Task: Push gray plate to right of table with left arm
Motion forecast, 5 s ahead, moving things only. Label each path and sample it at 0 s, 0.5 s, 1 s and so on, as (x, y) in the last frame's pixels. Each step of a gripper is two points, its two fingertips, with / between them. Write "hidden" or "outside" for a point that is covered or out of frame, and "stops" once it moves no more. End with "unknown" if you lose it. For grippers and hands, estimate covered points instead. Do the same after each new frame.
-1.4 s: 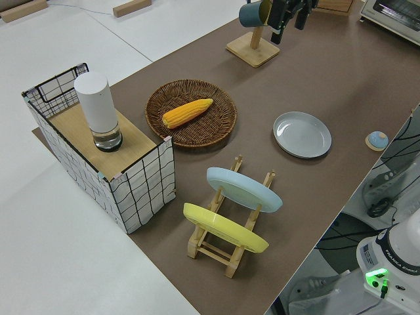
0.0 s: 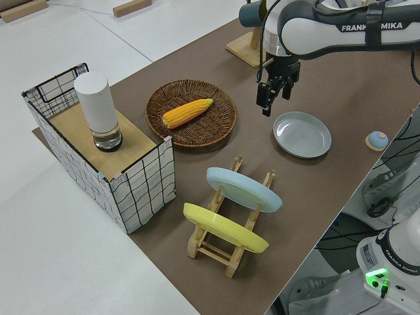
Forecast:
gray plate: (303, 135) (303, 135) (303, 135) (303, 135) (302, 134) (300, 133) (306, 125) (316, 113) (327, 103) (338, 93) (345, 87)
black robot gripper: (266, 116)/(286, 98) (266, 133)/(286, 116) (272, 143)/(290, 125) (278, 152)/(295, 134) (283, 158)/(297, 142) (287, 153)/(293, 147) (297, 143)/(299, 140) (309, 130)/(311, 127) (323, 120)/(325, 117) (337, 110)/(340, 107) (344, 104)/(347, 101)

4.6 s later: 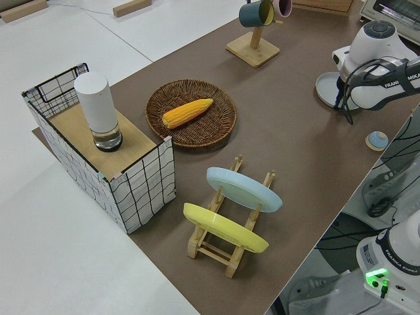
gray plate: (341, 91) (346, 87) (351, 81) (354, 78) (355, 76) stops
black robot gripper: (340, 108)/(343, 105) (345, 103)/(348, 101) (350, 98)/(353, 95) (353, 96)/(357, 91) (353, 97)/(361, 87) (354, 97)/(365, 84) (351, 98)/(363, 84) (343, 95)/(355, 80) (326, 87)/(338, 69) (301, 80)/(314, 60) (275, 81)/(294, 62)

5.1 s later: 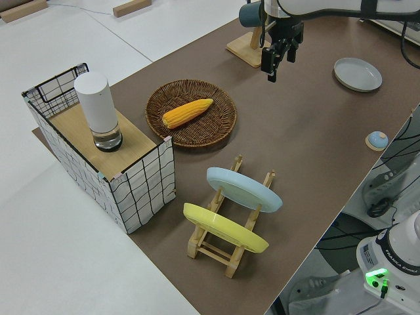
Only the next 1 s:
black robot gripper: (272, 81)/(291, 62) (263, 64)/(284, 45) (259, 54)/(280, 35)

